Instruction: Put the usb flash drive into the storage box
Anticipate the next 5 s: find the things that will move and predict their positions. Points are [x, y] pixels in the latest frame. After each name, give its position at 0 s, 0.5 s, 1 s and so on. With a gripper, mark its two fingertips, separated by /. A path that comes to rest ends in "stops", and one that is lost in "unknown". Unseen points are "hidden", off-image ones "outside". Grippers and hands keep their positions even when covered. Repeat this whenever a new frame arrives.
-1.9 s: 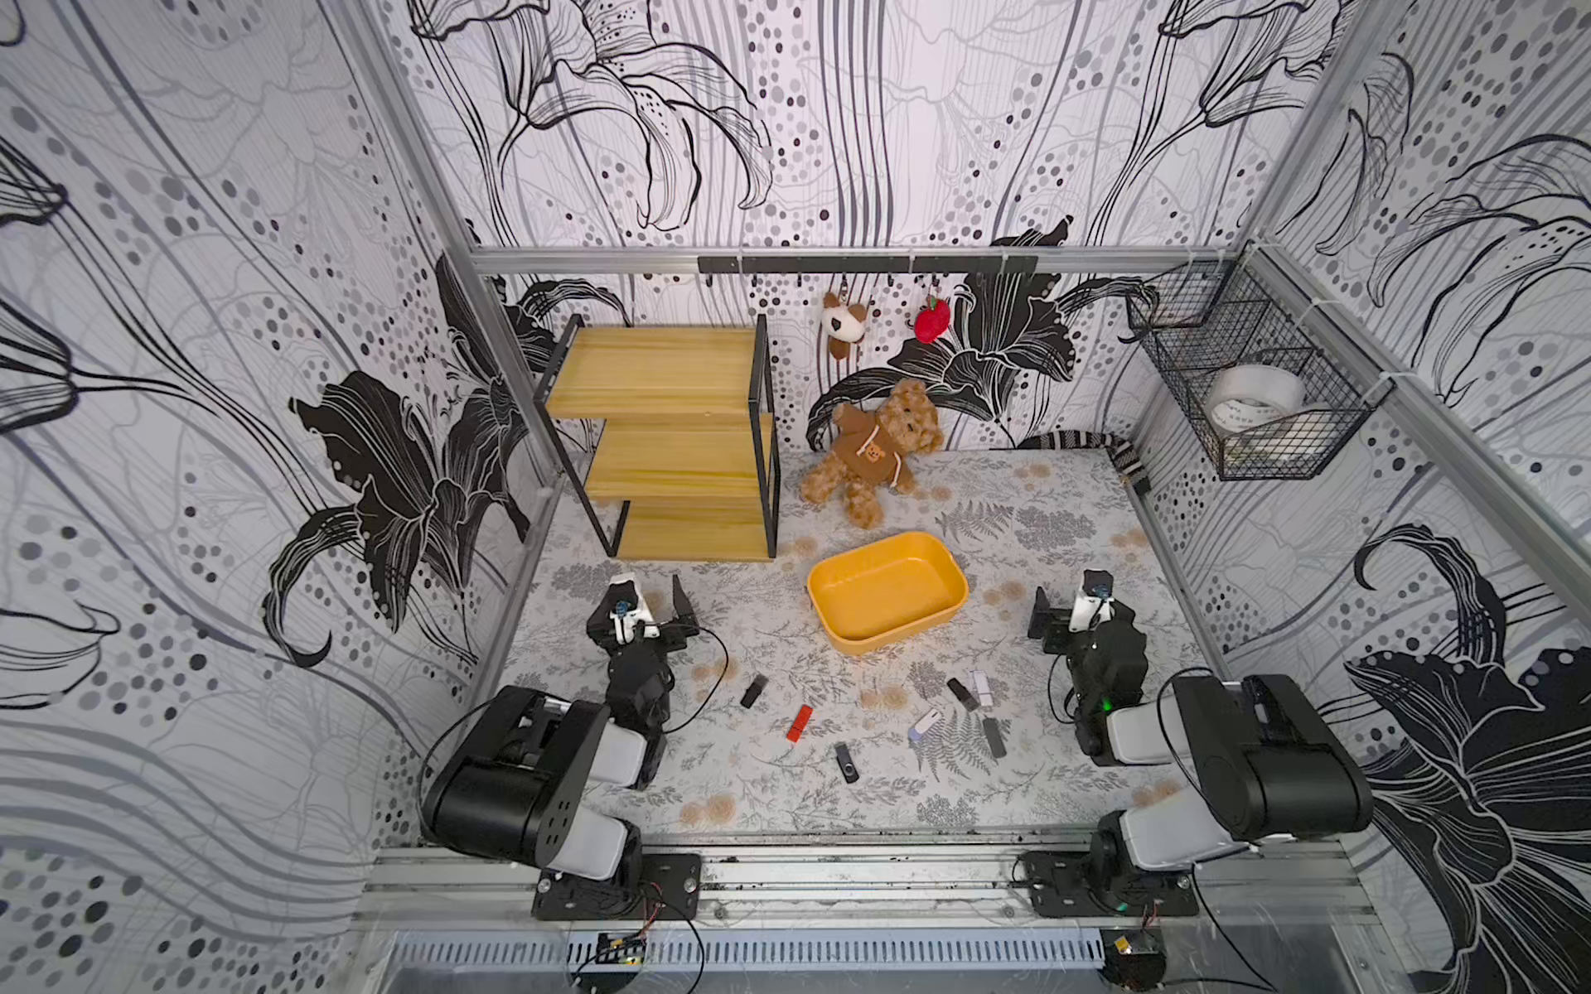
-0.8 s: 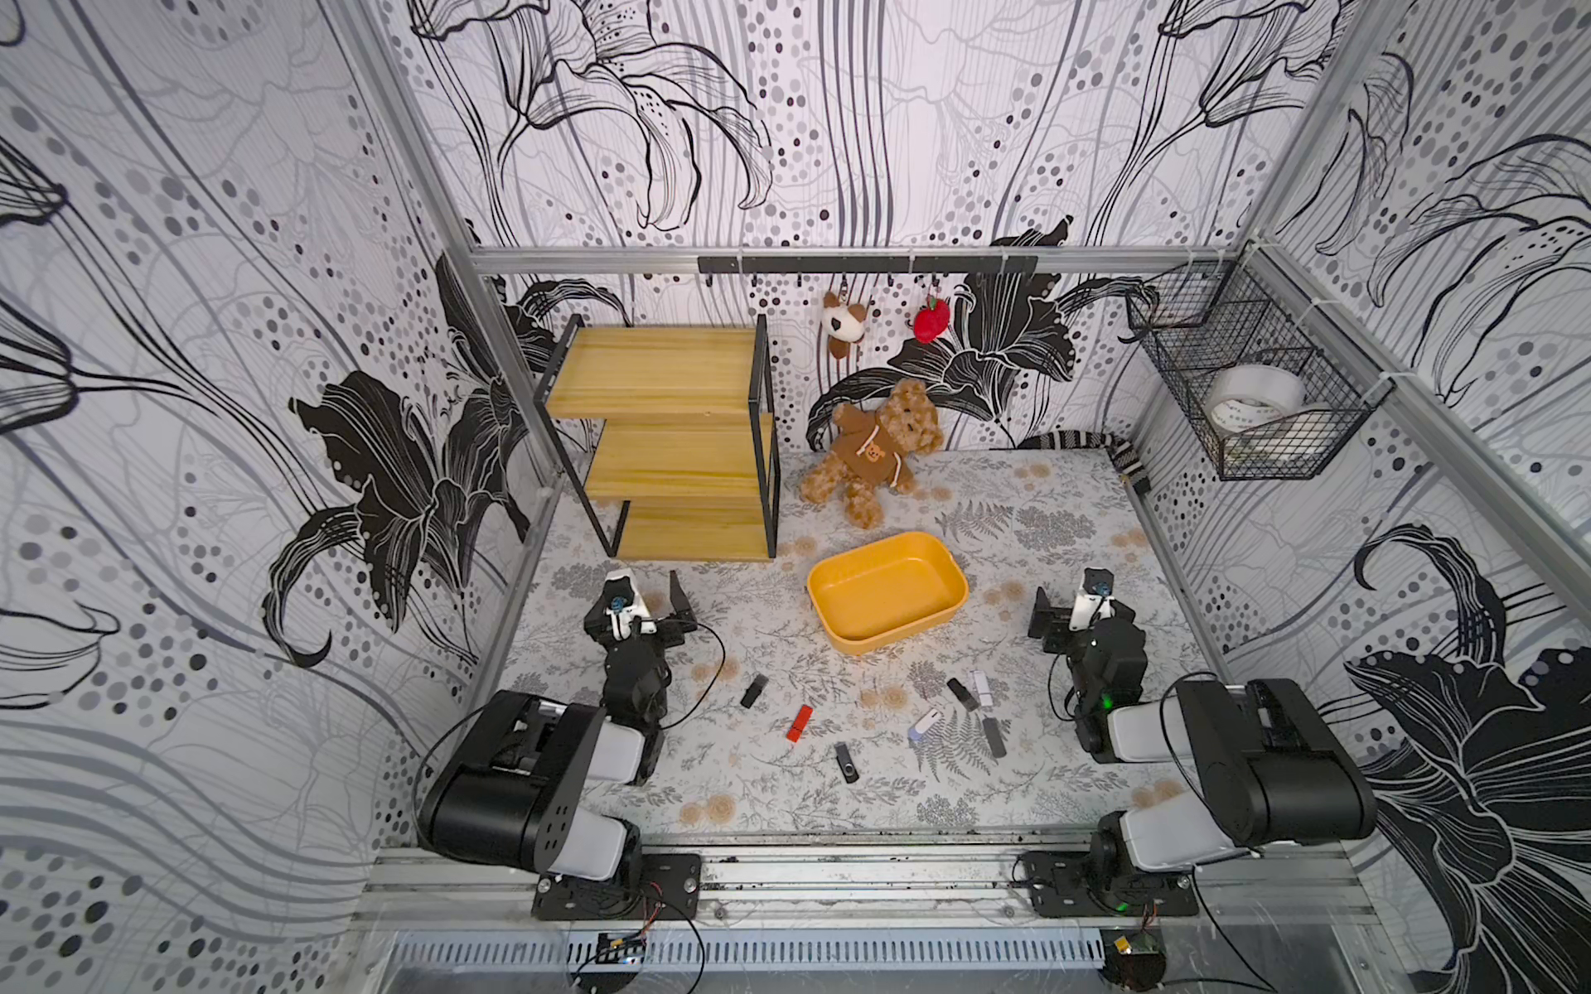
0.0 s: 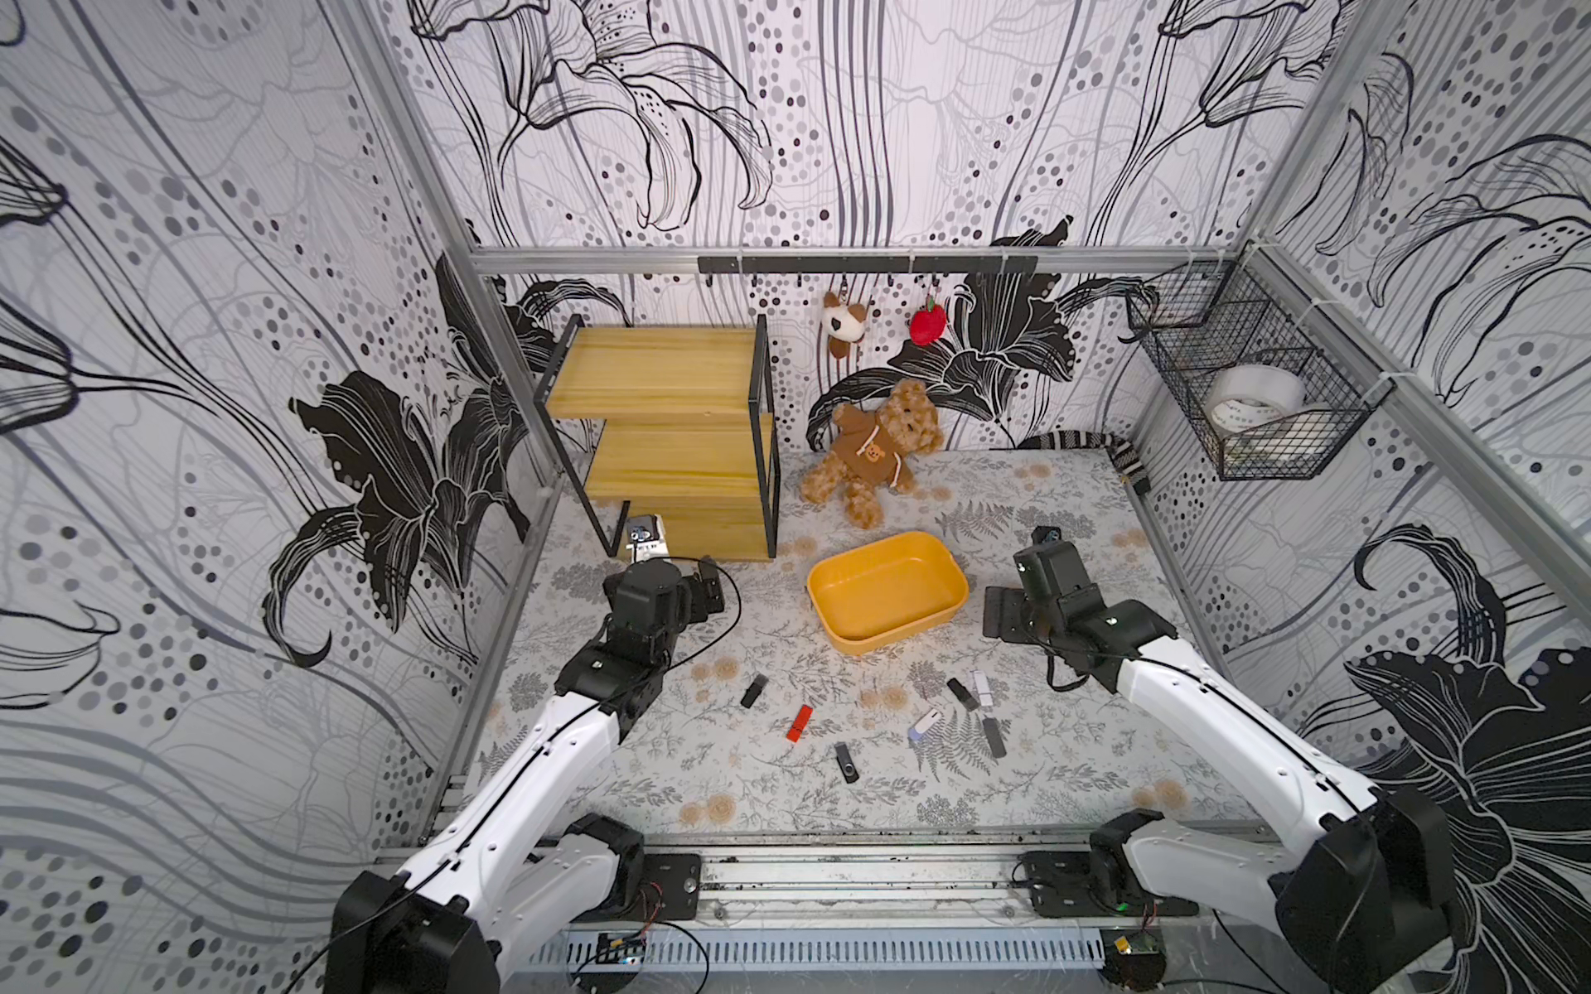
robot's left gripper: [643, 571]/[709, 562] [669, 605]/[731, 597] [677, 612]/[738, 603] [683, 618]/[742, 610] [690, 629]/[749, 623] [714, 647]/[772, 648] [729, 674]/[778, 675] [736, 689]/[772, 690] [750, 688]/[781, 691] stops
robot's right gripper: [990, 607]/[1053, 612] [979, 694]/[1031, 703] [974, 731]/[1013, 736] [976, 736]/[1006, 739] [984, 739]/[1000, 740] [986, 739]/[999, 740] [986, 739]/[999, 740] [986, 739]/[999, 740] [984, 731]/[997, 732] [980, 714]/[993, 715] [952, 619]/[964, 619]

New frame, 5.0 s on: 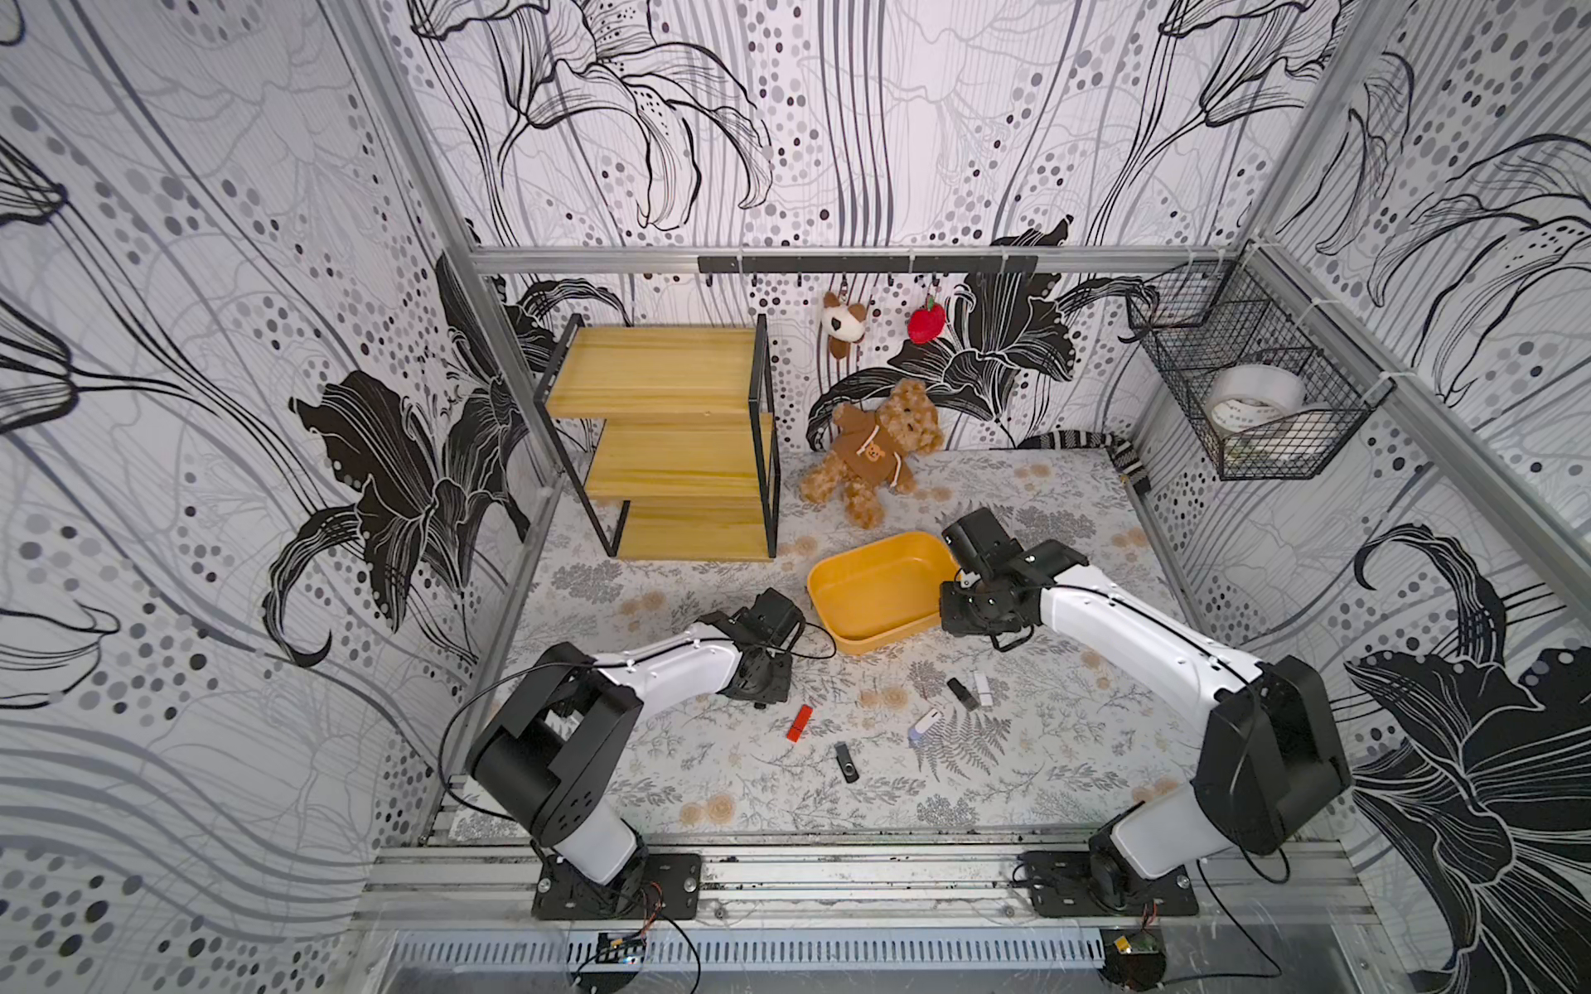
black usb flash drive: [758, 693] [761, 693] [763, 695] [763, 698] [773, 641] hidden hidden hidden hidden [890, 581] [854, 605]
robot's left gripper: [759, 689]/[773, 691] [760, 689]/[772, 691] [762, 690]/[774, 691] [760, 691]/[772, 692] [769, 632]/[781, 632] [801, 565]/[813, 566] [867, 560]/[879, 561] [903, 567]/[915, 567] [900, 569]/[911, 569] [887, 565]/[898, 566] [836, 602]/[847, 602]
robot's right gripper: [952, 619]/[964, 619] [926, 554]/[937, 554] [928, 573]/[938, 571] [922, 588]/[932, 585] [916, 581]/[938, 575] [960, 523]/[992, 524] [999, 610]/[1037, 619] [996, 622]/[1036, 635] stops

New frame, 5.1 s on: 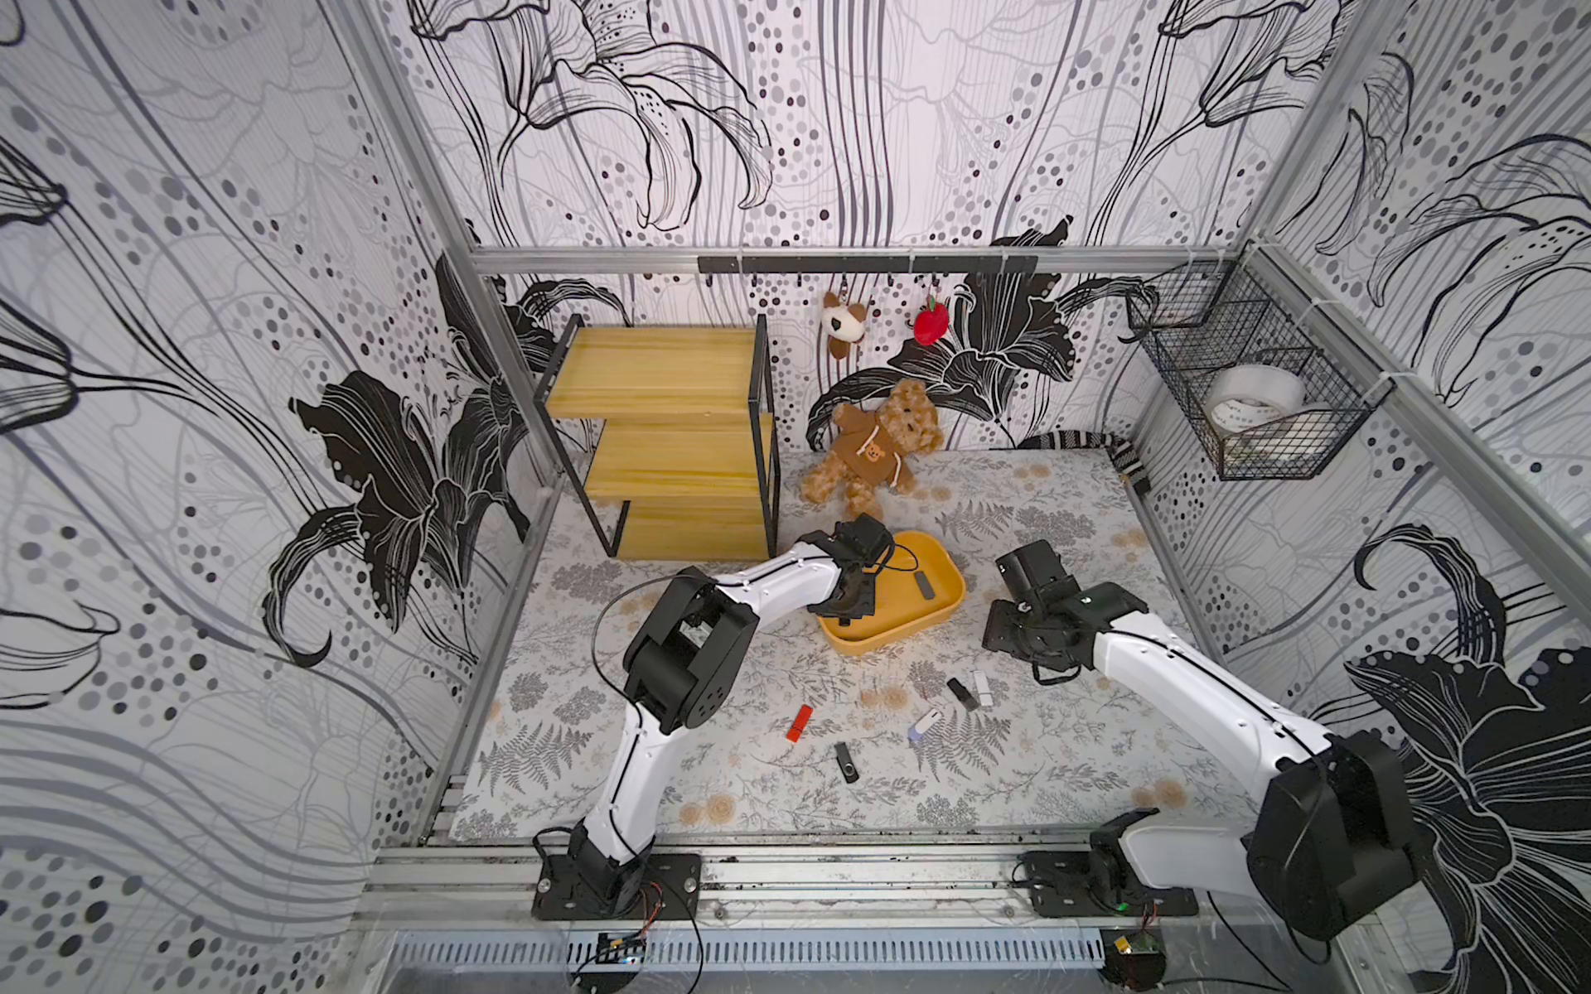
white usb flash drive: [982, 691] [982, 691] [982, 691] [982, 691] [982, 691] [982, 691] [982, 691] [985, 691] hidden [920, 570] [904, 580]
red usb flash drive: [798, 723] [798, 723] [798, 723] [798, 723] [798, 723] [798, 723] [798, 724] [798, 726] [796, 704] [790, 652] [783, 626]
robot's left gripper: [835, 603]/[846, 603] [831, 594]/[855, 595] [832, 557]/[865, 557] [784, 609]/[823, 611] [771, 673]/[810, 675] [779, 701]/[816, 704] [783, 721]/[810, 725] [796, 719]/[805, 720] [796, 708]/[805, 709] [781, 646]/[791, 646] [775, 619]/[784, 618]
robot's right gripper: [991, 634]/[1031, 647] [980, 660]/[1019, 671] [967, 677]/[1005, 684] [969, 685]/[999, 690] [976, 685]/[991, 688] [977, 685]/[989, 688] [977, 685]/[989, 688] [981, 670]/[994, 672] [951, 564]/[963, 565] [914, 559]/[925, 559] [899, 574]/[910, 574]

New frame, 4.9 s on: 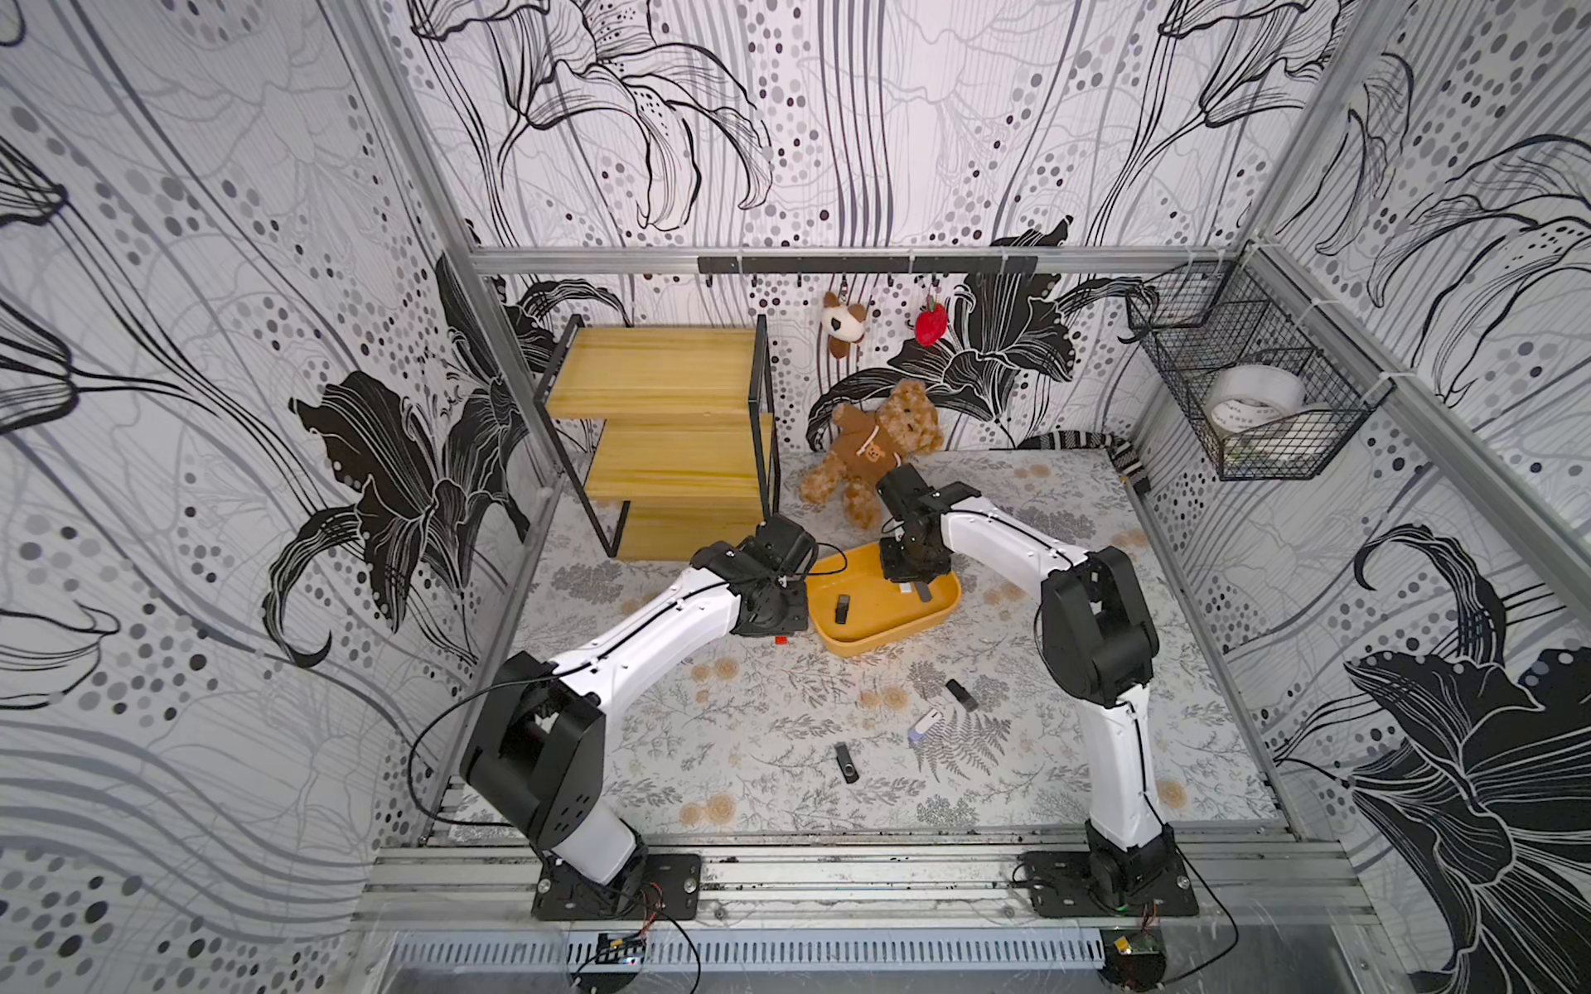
red usb flash drive: [783, 626] [783, 626] [788, 617] [819, 585] [872, 588] [866, 605] [851, 603] [848, 599] [848, 599] hidden [848, 599]
robot's left gripper: [775, 619]/[784, 618] [775, 619]/[784, 618] [780, 608]/[790, 607] [808, 575]/[817, 575] [867, 577]/[875, 578] [863, 598]/[871, 598] [841, 593]/[849, 593] [834, 583]/[861, 584] [833, 548]/[864, 548] [806, 646]/[840, 647] [799, 677]/[834, 677]
robot's right gripper: [900, 574]/[910, 573] [898, 584]/[909, 583] [893, 582]/[912, 580] [904, 537]/[933, 536] [985, 596]/[1029, 602] [991, 625]/[1035, 635] [987, 629]/[1031, 639] [968, 653]/[1011, 660] [954, 676]/[996, 680] [947, 686]/[986, 689] [945, 690]/[978, 693]

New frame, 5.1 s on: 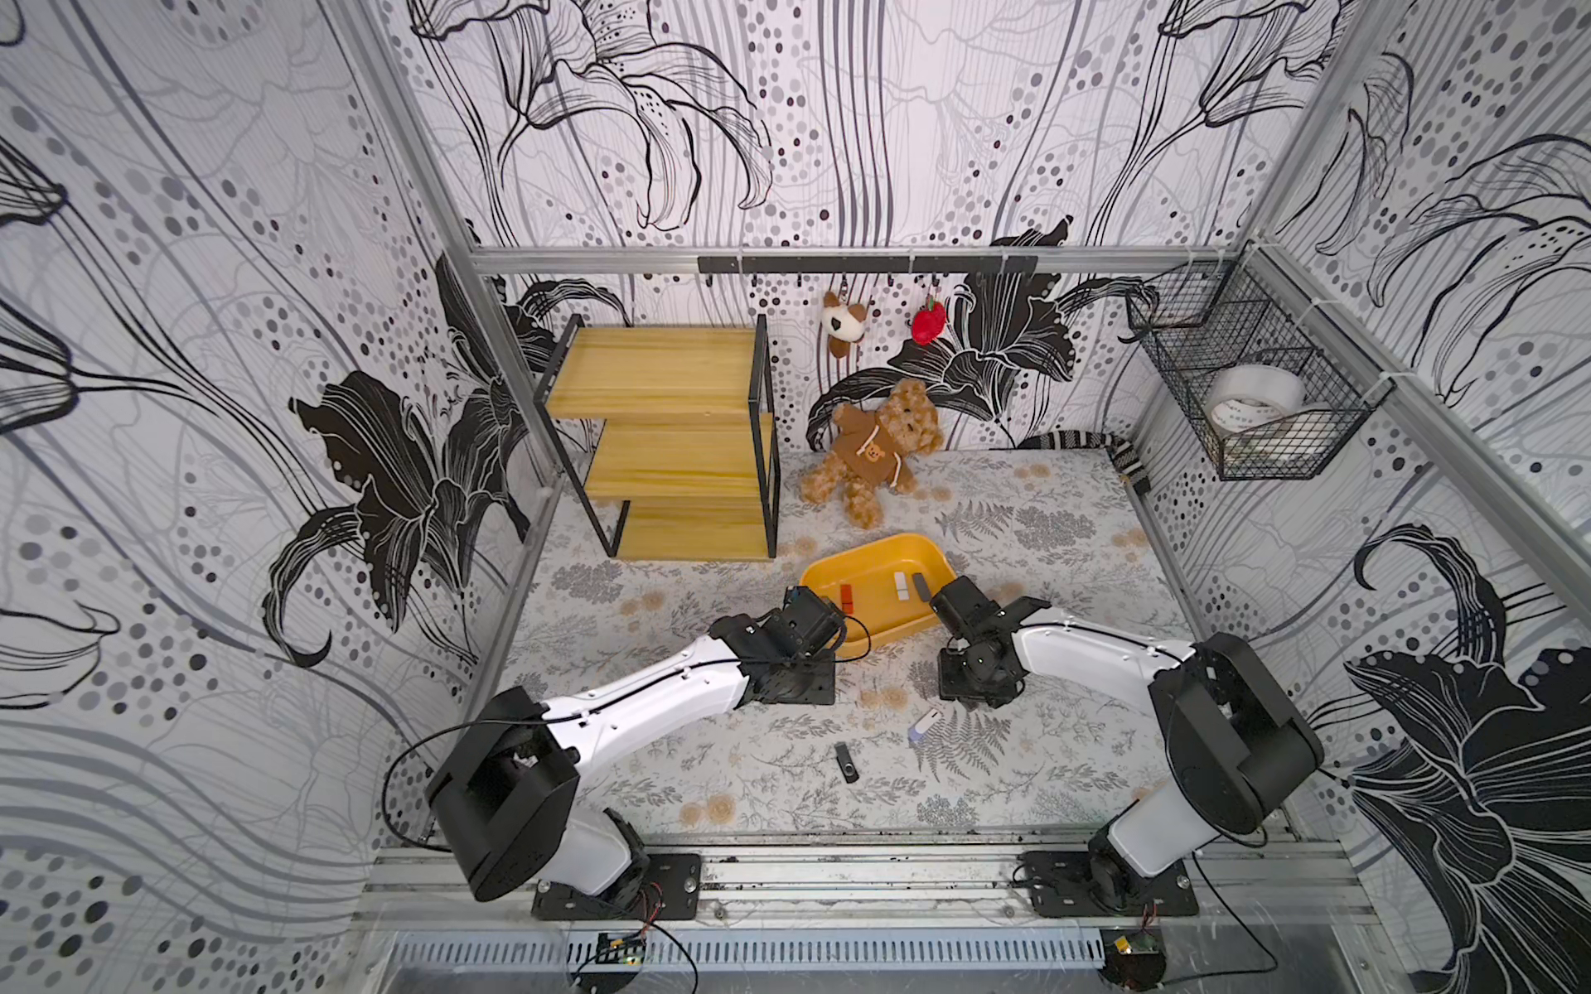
black usb flash drive: [962, 693] [962, 693] hidden hidden hidden hidden hidden hidden [890, 589] stops
robot's left gripper: [795, 684]/[830, 684] [792, 703]/[828, 703] [816, 744]/[853, 746] [822, 760]/[860, 764] [831, 768]/[861, 773] [833, 771]/[849, 774] [830, 766]/[842, 769] [800, 637]/[813, 636] [778, 625]/[790, 624] stops
robot's right gripper: [945, 691]/[978, 693] [948, 693]/[972, 694] [951, 696]/[964, 696] [953, 695]/[966, 695] [960, 696]/[973, 697] [964, 698]/[977, 700] [966, 644]/[980, 645] [911, 582]/[924, 582] [886, 588]/[897, 587] stops

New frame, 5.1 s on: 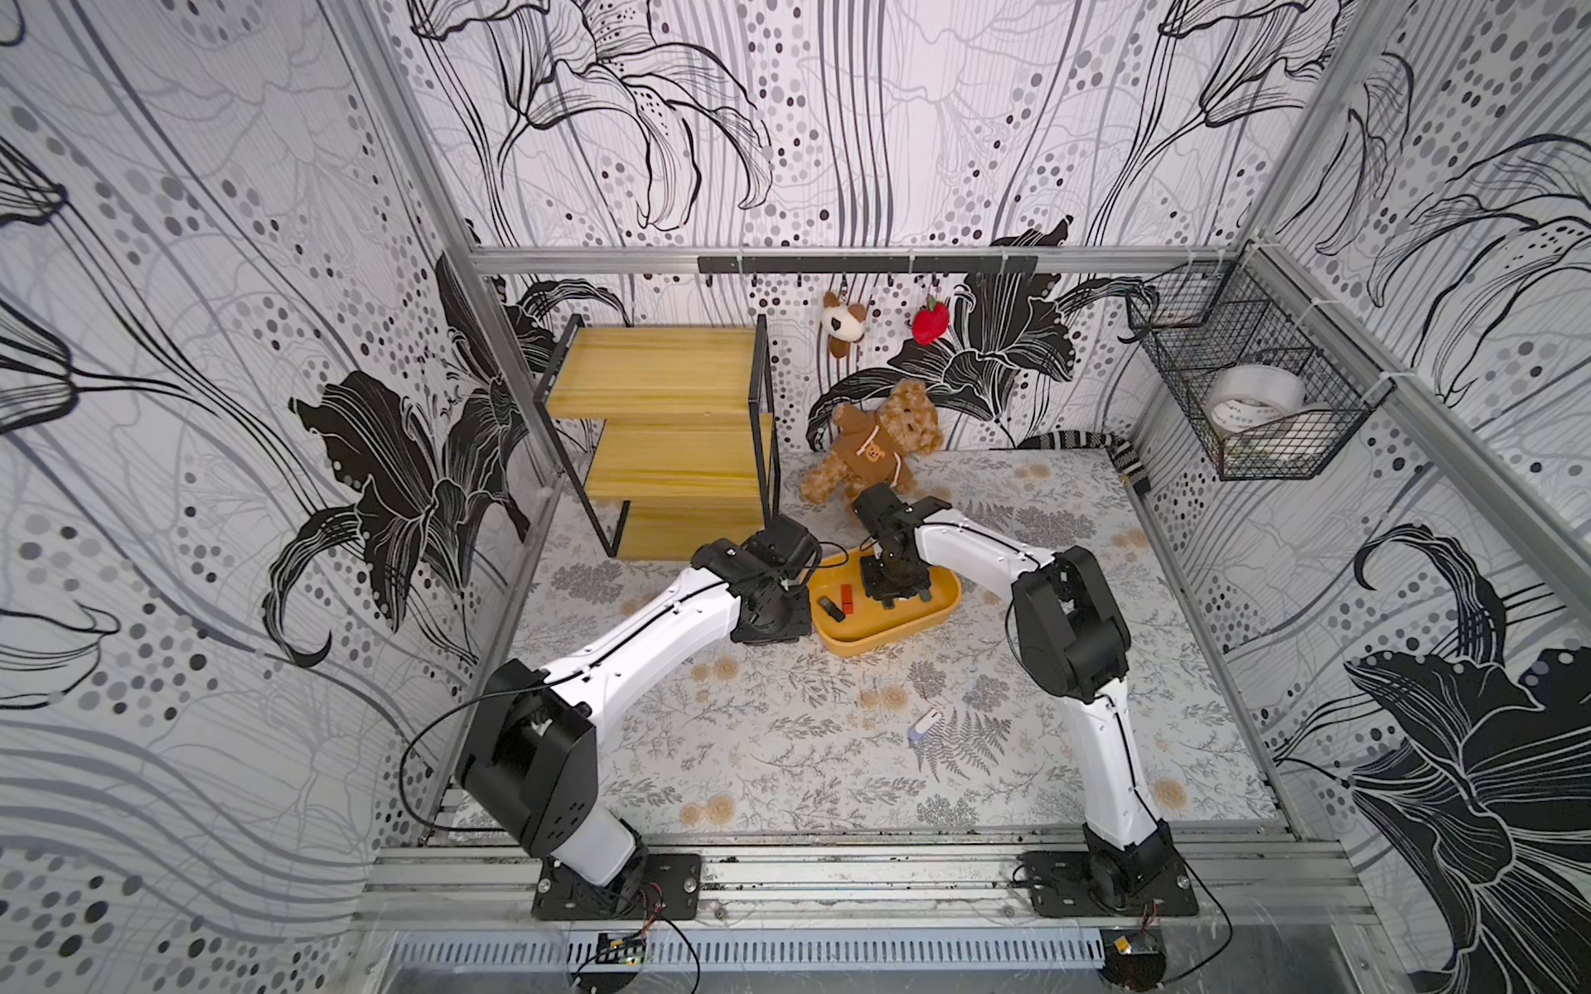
robot's left gripper: [777, 629]/[789, 628] [784, 626]/[796, 625] [825, 578]/[836, 577] [849, 551]/[860, 551] [857, 548]/[868, 547] [854, 585]/[864, 585] [863, 584]/[873, 584] [861, 590]/[871, 591] [852, 594]/[862, 595] [849, 594]/[864, 595] [854, 580]/[876, 582]
robot's right gripper: [882, 592]/[894, 591] [881, 588]/[904, 586] [919, 514]/[950, 518] [979, 552]/[1019, 562] [975, 570]/[1015, 580] [984, 591]/[1025, 603] stops

